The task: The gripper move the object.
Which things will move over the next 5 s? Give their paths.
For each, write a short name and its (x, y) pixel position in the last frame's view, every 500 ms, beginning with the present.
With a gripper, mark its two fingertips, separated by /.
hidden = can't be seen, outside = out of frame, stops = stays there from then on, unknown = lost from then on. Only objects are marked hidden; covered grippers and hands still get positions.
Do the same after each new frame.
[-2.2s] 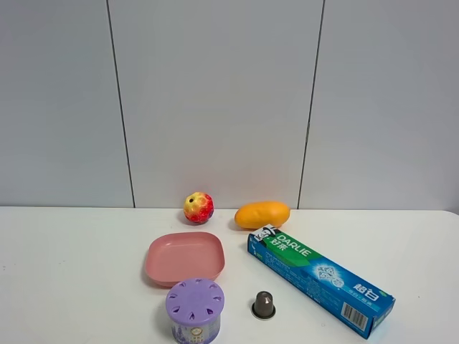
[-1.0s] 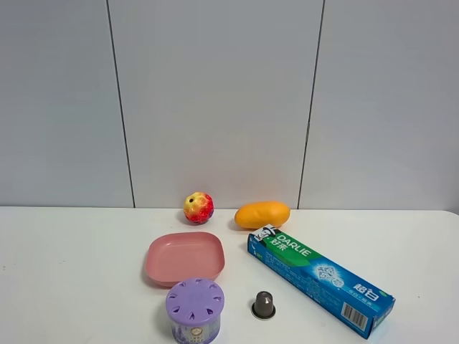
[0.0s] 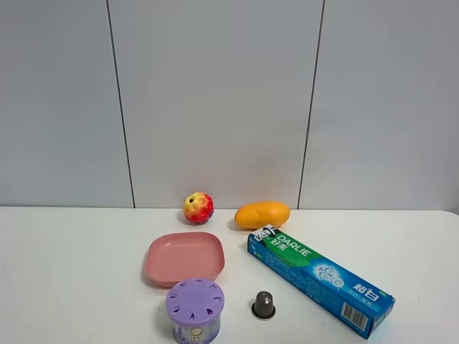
blue and green Darlie toothpaste box: (318, 279) (318, 279) (318, 279) (318, 279) (318, 279) (318, 279) (318, 279) (329, 277) (343, 264) (214, 138) (152, 149)
black robot gripper: outside (442, 36)/(456, 34) (353, 164)/(402, 153) (313, 240)/(353, 217) (302, 268)/(342, 245) (296, 281)/(331, 260) (296, 287)/(327, 267) (306, 284)/(334, 264) (315, 264)/(344, 245) (179, 123)/(233, 125) (124, 129)/(178, 138)

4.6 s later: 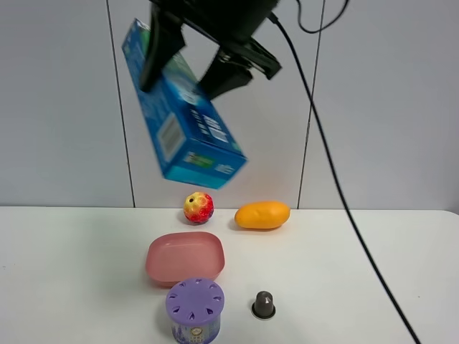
blue and green Darlie toothpaste box: (180, 107) (145, 159) (109, 211) (81, 256) (83, 267) (92, 271) (94, 280) (95, 281) (100, 281) stops
black robot gripper: (144, 90)/(203, 97) (119, 139)/(171, 148) (94, 188)/(139, 200) (75, 232)/(114, 246) (74, 244)/(113, 256) (83, 248)/(121, 260) (87, 257)/(123, 270) (87, 258)/(125, 270) (81, 254)/(129, 267) (70, 200)/(125, 211) (142, 165)/(198, 172)

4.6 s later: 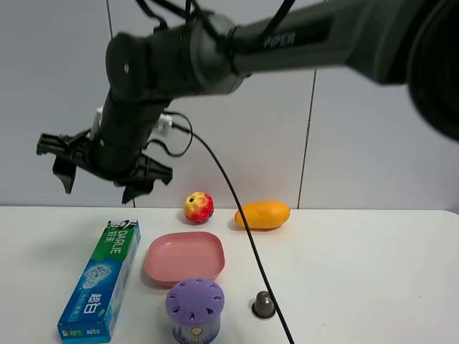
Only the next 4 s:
black robot gripper: (68, 193)/(124, 204) (152, 161)/(209, 167) (235, 130)/(293, 131) (319, 99)/(377, 95) outside outside outside outside outside

